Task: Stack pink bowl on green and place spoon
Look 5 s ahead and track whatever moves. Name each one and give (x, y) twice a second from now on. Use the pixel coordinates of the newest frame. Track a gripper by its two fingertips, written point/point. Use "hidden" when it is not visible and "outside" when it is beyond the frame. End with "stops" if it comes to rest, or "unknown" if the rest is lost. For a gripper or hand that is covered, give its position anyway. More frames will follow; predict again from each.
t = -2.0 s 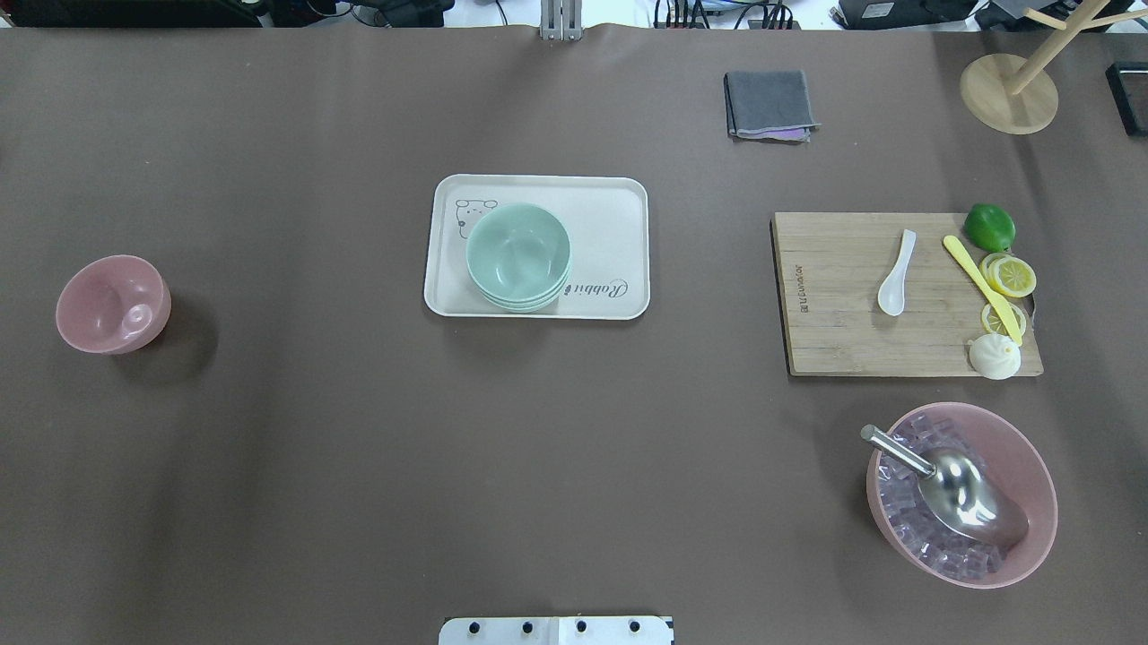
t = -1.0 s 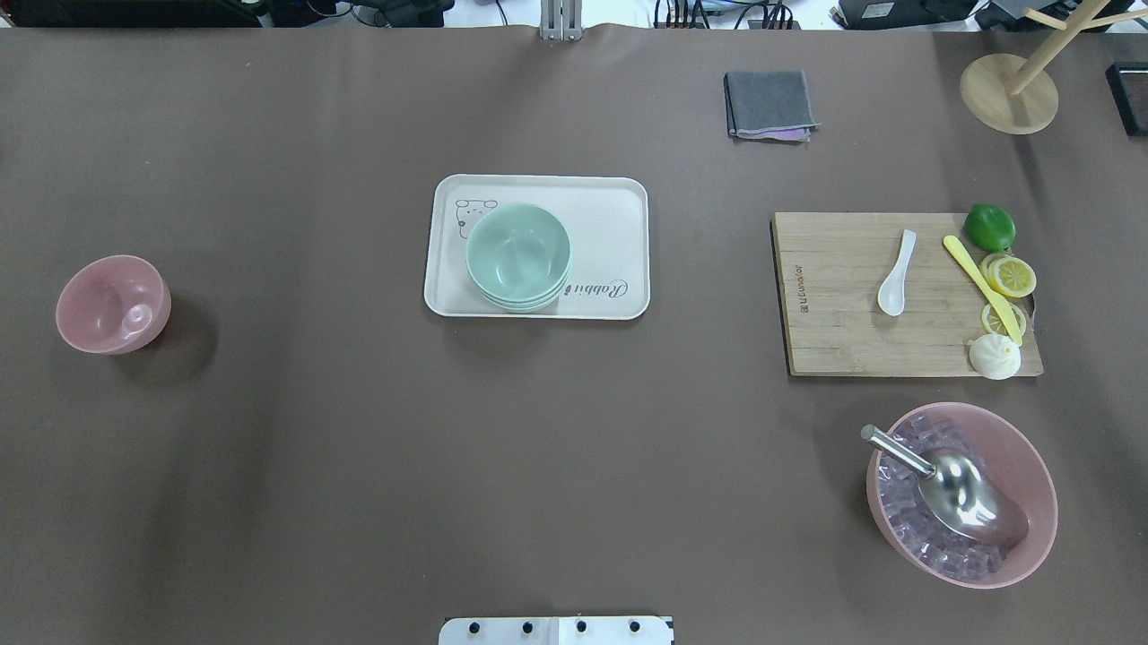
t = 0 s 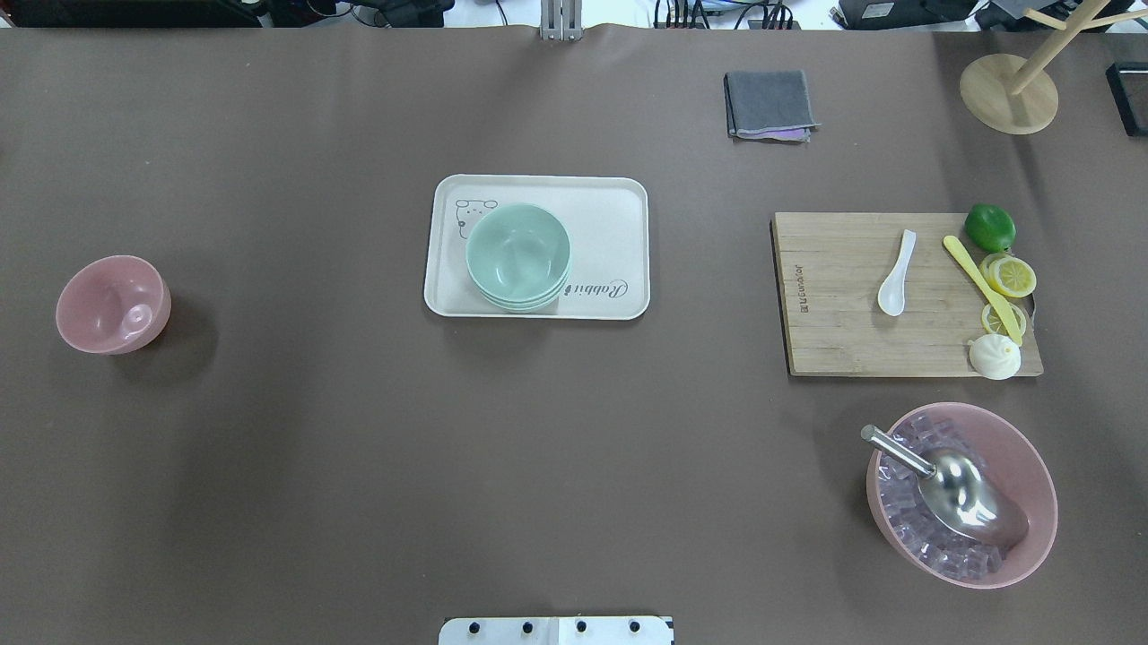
small pink bowl: (113, 305) (113, 305) (113, 305) (113, 305) (113, 305) (113, 305) (114, 305) (115, 305) (117, 304) (121, 303) (137, 292)
robot's left gripper: outside outside outside outside (1, 272)/(56, 285) (34, 283)/(63, 290) (50, 286)/(77, 293) (65, 287)/(76, 290) (64, 288)/(75, 291) (70, 285)/(77, 287) (84, 275)/(85, 276)
robot's right gripper: outside outside (1057, 209)/(1123, 192) (1014, 223)/(1079, 209) stops

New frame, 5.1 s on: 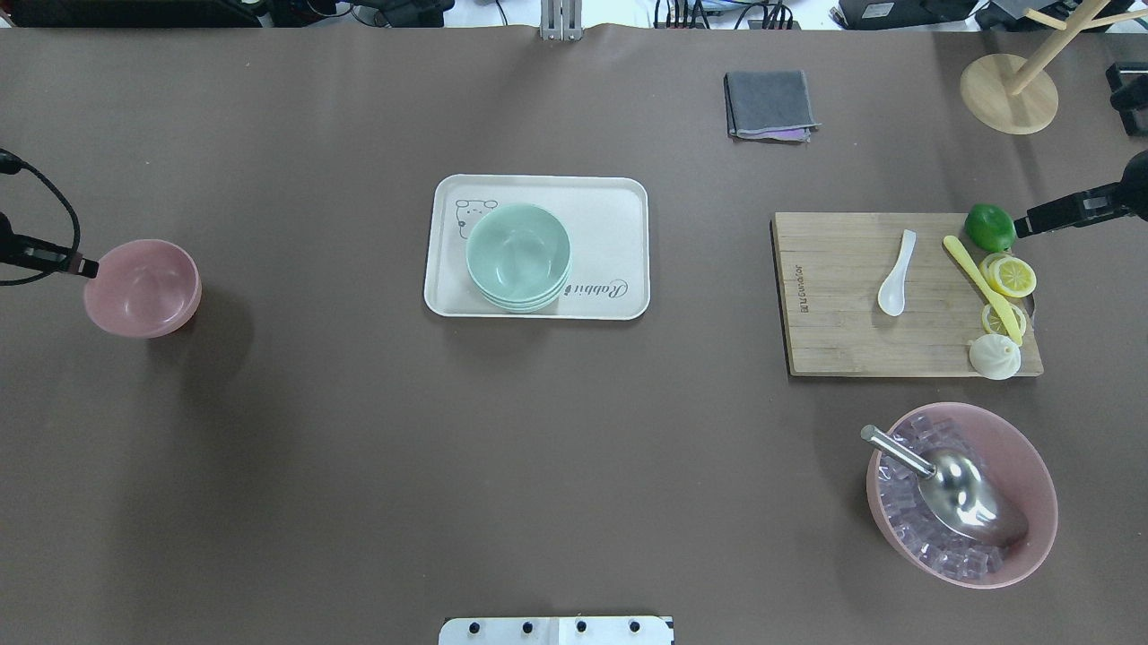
small pink bowl: (142, 288) (162, 271) (175, 262) (165, 260) (166, 261) (184, 250) (208, 234) (250, 216) (362, 184) (463, 206) (505, 226)
robot's left gripper: (91, 269)/(92, 269) (110, 249)/(112, 250) (123, 237)/(124, 237) (115, 239)/(118, 239) (101, 237)/(121, 239) (128, 252)/(145, 254) (143, 251)/(145, 251) (206, 201)/(208, 201) (308, 176)/(310, 175) (421, 216)/(423, 216) (450, 233)/(452, 232)

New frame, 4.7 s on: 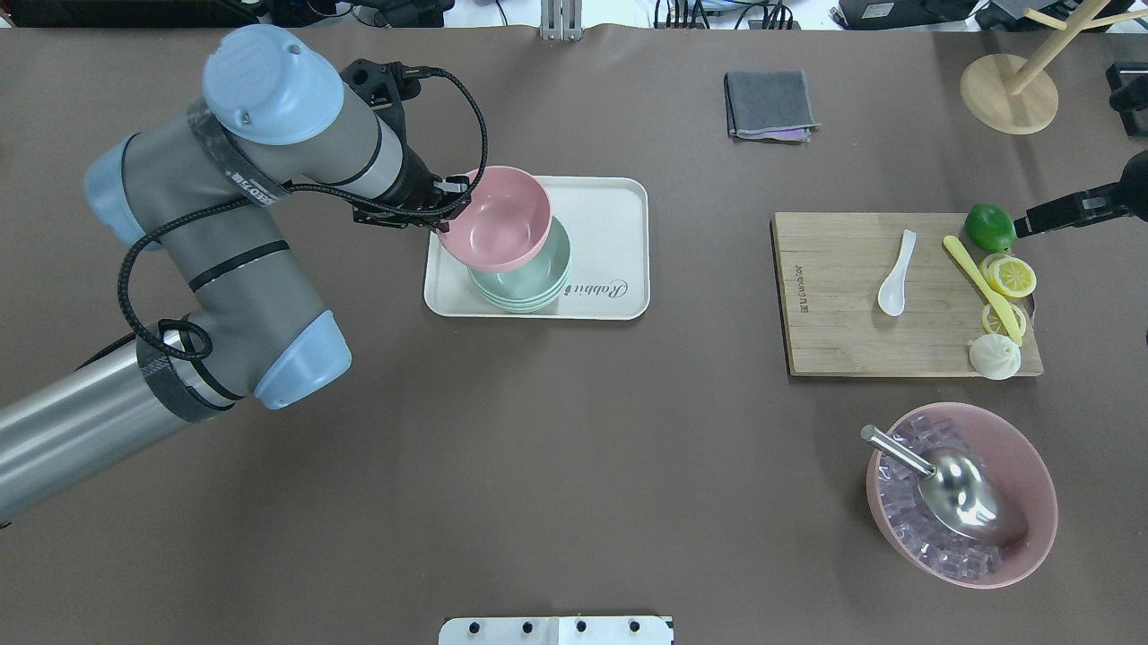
small pink bowl: (495, 219) (510, 229) (520, 237) stops
robot's left gripper: (438, 223)/(440, 223) (458, 236)/(461, 235) (466, 243)/(469, 242) (467, 244)/(470, 243) (468, 244)/(470, 244) (466, 245)/(470, 244) (443, 227)/(492, 220) (299, 191)/(367, 188) outside/(63, 163) outside outside
robot's right gripper: (1021, 228)/(1086, 215) (1020, 228)/(1085, 214) (1020, 227)/(1085, 214) (1020, 228)/(1085, 214) (1020, 227)/(1085, 213) (1019, 226)/(1084, 213) (1017, 225)/(1082, 211) (1007, 215)/(1073, 207) (976, 216)/(1043, 213) (923, 235)/(990, 235) (880, 236)/(940, 244)

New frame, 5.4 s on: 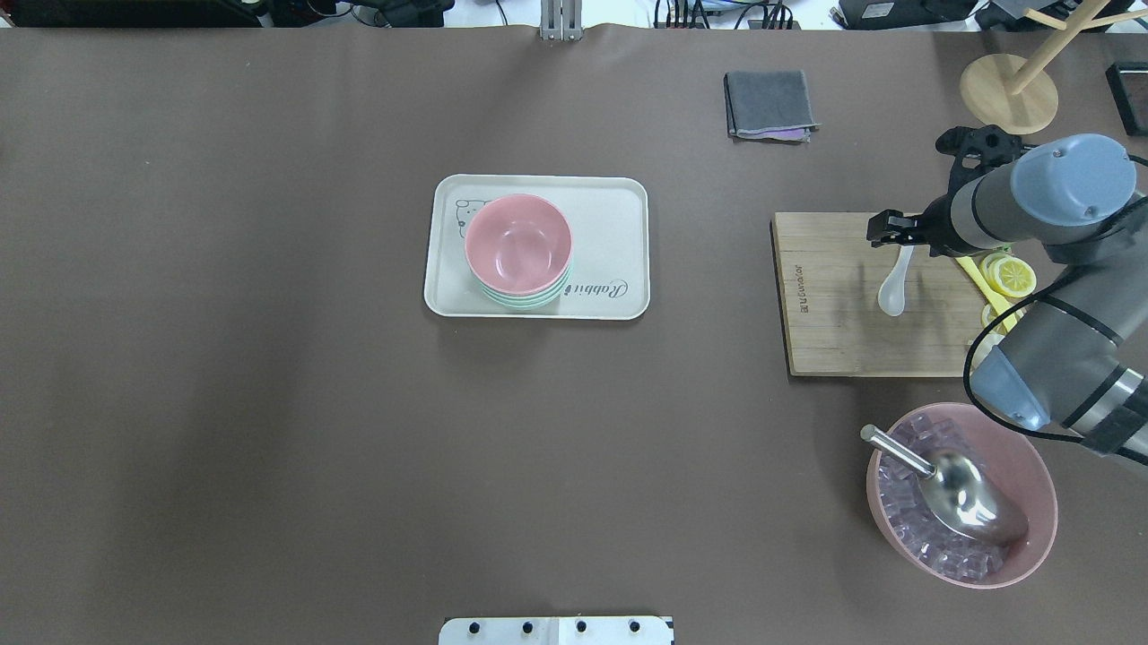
white soup spoon: (895, 278) (894, 279) (893, 279) (874, 255) (855, 232) (766, 201) (667, 194) (575, 202) (517, 208) hidden hidden
robot's right gripper: (877, 240)/(932, 248) (880, 242)/(920, 249) (890, 245)/(915, 249) (895, 246)/(906, 248) (863, 205)/(874, 208) (779, 161)/(790, 166) (661, 148)/(671, 156) (549, 160)/(559, 168) (559, 184)/(568, 192) (556, 201)/(565, 208) (549, 211)/(558, 218)

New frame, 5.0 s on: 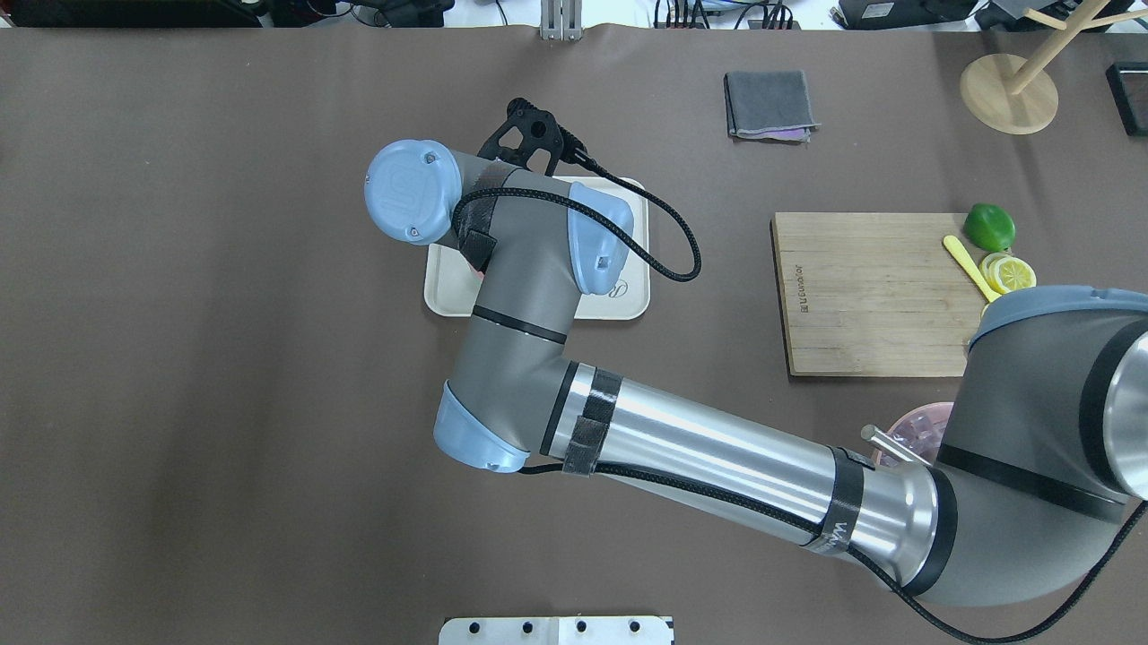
robot's right gripper: (549, 210)/(559, 217) (545, 217)/(555, 224) (541, 214)/(561, 228) (546, 193)/(606, 224) (684, 161)/(754, 172) (897, 137)/(971, 127) outside outside outside outside outside

